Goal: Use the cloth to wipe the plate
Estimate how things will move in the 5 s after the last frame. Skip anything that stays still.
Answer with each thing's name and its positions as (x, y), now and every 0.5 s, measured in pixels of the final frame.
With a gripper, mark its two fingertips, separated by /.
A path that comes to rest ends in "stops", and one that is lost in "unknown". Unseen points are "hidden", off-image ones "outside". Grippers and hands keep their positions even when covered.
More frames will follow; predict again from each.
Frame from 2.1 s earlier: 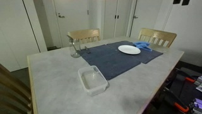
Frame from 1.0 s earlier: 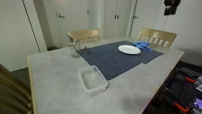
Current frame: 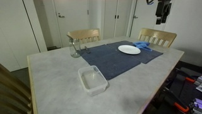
gripper: (163, 22)/(158, 23) (149, 25)/(145, 27) (145, 25)/(141, 28) (146, 32)/(143, 33) (146, 39)/(144, 39) (145, 41)/(143, 41) (144, 42)/(140, 43) (145, 44)/(140, 45) (145, 45)/(141, 45) (143, 44)/(141, 44) (142, 41)/(142, 41)

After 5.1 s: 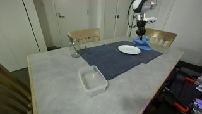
blue cloth: (142, 43) (138, 38) (134, 36) (135, 37) (133, 44) (132, 47) (131, 49) (132, 48) (133, 49) (133, 50) (130, 50)
gripper: (142, 40)/(142, 40) (139, 32)/(139, 32) (136, 29)/(136, 29) (137, 30)/(137, 30) (134, 38)/(134, 38) (132, 45)/(132, 45) (131, 48)/(131, 48) (132, 46)/(132, 46) (134, 48)/(134, 48) (134, 49)/(134, 50) (130, 51)/(129, 51)

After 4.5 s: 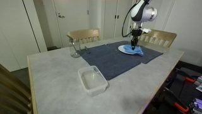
blue cloth: (134, 50) (130, 51) (126, 51) (129, 47) (131, 46) (131, 47) (129, 48) (128, 49) (131, 49) stops
gripper: (134, 50)/(133, 50) (129, 51)/(129, 51) (126, 49)/(126, 49) (132, 47)/(132, 47) (134, 45)/(134, 45) (134, 47)/(134, 47) (131, 49)/(131, 49) (131, 50)/(130, 50) (134, 48)/(133, 48) (137, 46)/(136, 46) (135, 47)/(135, 47)

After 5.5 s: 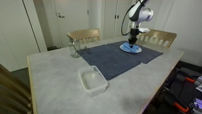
blue cloth: (130, 48) (128, 48) (128, 48) (132, 48) (132, 48) (131, 48) (129, 48) (129, 48) (132, 48) (134, 46) (136, 39)
gripper: (132, 48)/(132, 48) (129, 48)/(129, 49) (130, 48)/(130, 48) (134, 47)/(134, 47) (135, 47)/(135, 47) (133, 48)/(133, 48) (130, 49)/(130, 49) (131, 49)/(130, 49) (134, 47)/(134, 48) (136, 46)/(136, 46) (137, 34)/(137, 34)

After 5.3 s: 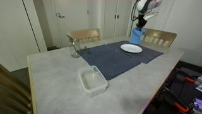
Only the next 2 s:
blue cloth: (137, 36) (141, 40) (143, 43) (142, 44) (142, 45)
gripper: (141, 30)/(140, 30) (145, 35)/(145, 36) (144, 43)/(144, 43) (142, 45)/(141, 46) (142, 39)/(139, 40)

